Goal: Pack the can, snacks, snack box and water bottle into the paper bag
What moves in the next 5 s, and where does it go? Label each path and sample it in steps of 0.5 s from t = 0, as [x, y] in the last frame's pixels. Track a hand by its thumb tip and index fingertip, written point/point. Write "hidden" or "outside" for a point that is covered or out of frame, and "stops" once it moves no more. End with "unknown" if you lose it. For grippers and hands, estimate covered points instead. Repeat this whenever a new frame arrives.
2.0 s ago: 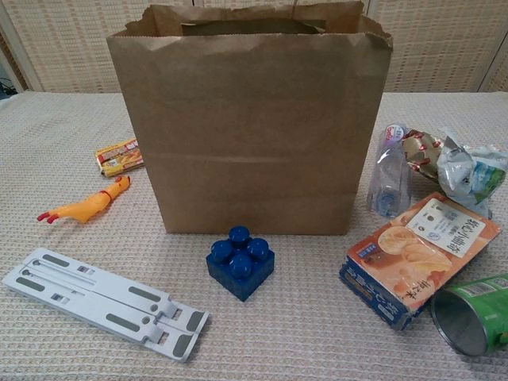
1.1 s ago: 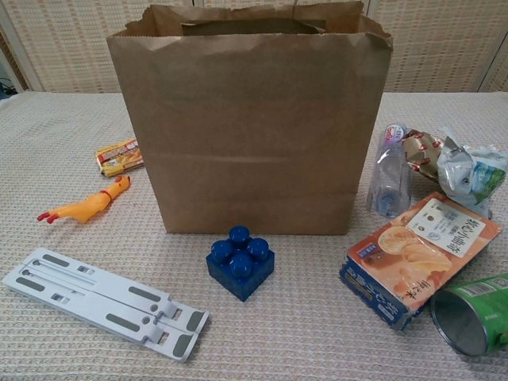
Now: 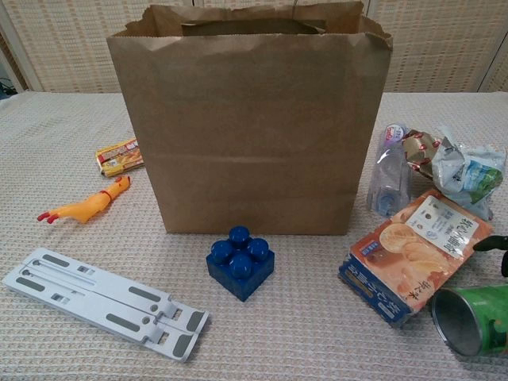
green chip can: [487, 320] [484, 306] [498, 123] hidden hidden [249, 19] hidden hidden hidden hidden hidden
white and green snack bag: [468, 172] [464, 172] [464, 172] [464, 172] [464, 172] [464, 172] [464, 172] [464, 172] [464, 172] [473, 156] [498, 28]
orange and blue cookie box: [415, 256] [406, 252] stops
five-fingered robot hand: [506, 337]/[474, 248] [506, 329]/[478, 255] outside outside outside [242, 16]/[230, 0] outside [506, 79]/[483, 17] [478, 177]/[453, 106] [466, 159]/[456, 116] outside

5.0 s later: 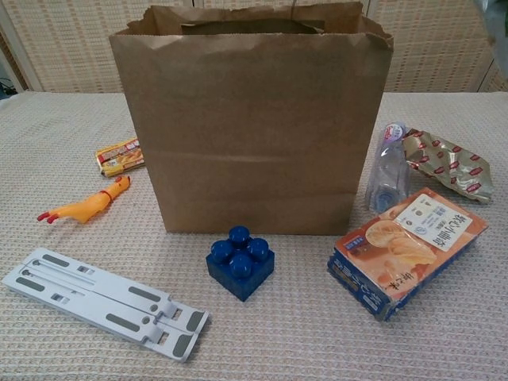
white and green snack bag: [498, 28] hidden [305, 16] [379, 12] hidden hidden hidden hidden hidden hidden hidden
gold foil snack bag: [447, 164] [447, 164] [447, 164] [447, 164] [447, 164] [447, 164] [447, 164] [448, 165] [465, 125] [485, 36] hidden
five-fingered robot hand: outside outside [292, 17]/[282, 0] outside [410, 1]/[381, 0] [454, 53]/[443, 12] [477, 169]/[457, 97] [447, 187]/[437, 134] [454, 164]/[454, 145] outside outside

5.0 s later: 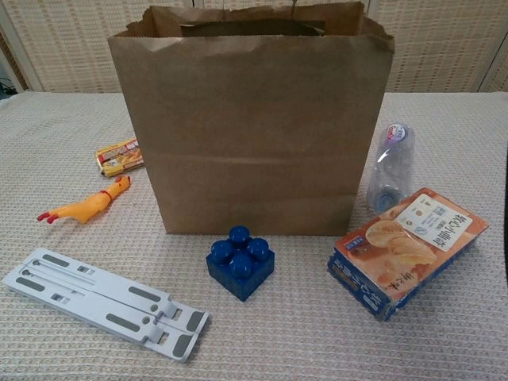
orange and blue cookie box: [406, 252] [406, 252] [406, 252] [406, 252] [406, 252] [402, 248] [398, 247] [398, 249] [414, 213] hidden hidden
five-fingered robot hand: outside [288, 12]/[258, 0] outside [506, 203]/[409, 118] [454, 260]/[356, 185] [427, 280]/[344, 213] [414, 283]/[338, 221] [410, 284]/[341, 226] [427, 251]/[361, 188] outside outside

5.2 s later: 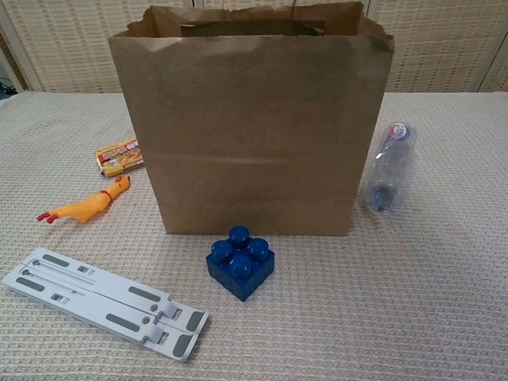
orange and blue cookie box: hidden hidden [305, 5] [309, 20] [310, 47] [327, 60] stops
clear plastic water bottle: [389, 167] [389, 167] [389, 167] [389, 167] [389, 167] [389, 167] [389, 167] [389, 167] [389, 167] [403, 151] [421, 125]
five-fingered robot hand: outside outside outside [370, 0]/[286, 0] outside outside [503, 84]/[417, 35] [471, 201]/[386, 148] [418, 202]/[363, 159] [418, 177]/[381, 151] [439, 148]/[398, 120]

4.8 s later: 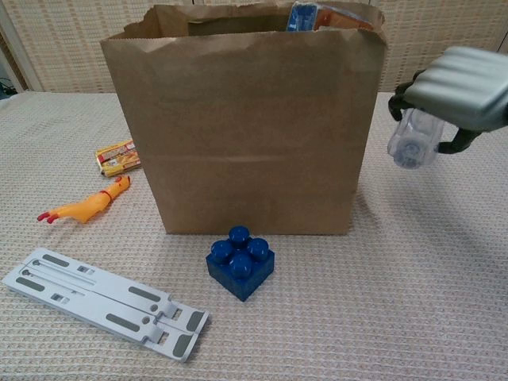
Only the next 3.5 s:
clear plastic water bottle: [421, 125] hidden hidden [260, 6] [259, 41] [256, 44] [271, 52] [274, 53]
five-fingered robot hand: [439, 148]/[398, 120] outside outside [295, 2]/[228, 0] [292, 40]/[213, 38] [301, 24]/[221, 0] outside outside

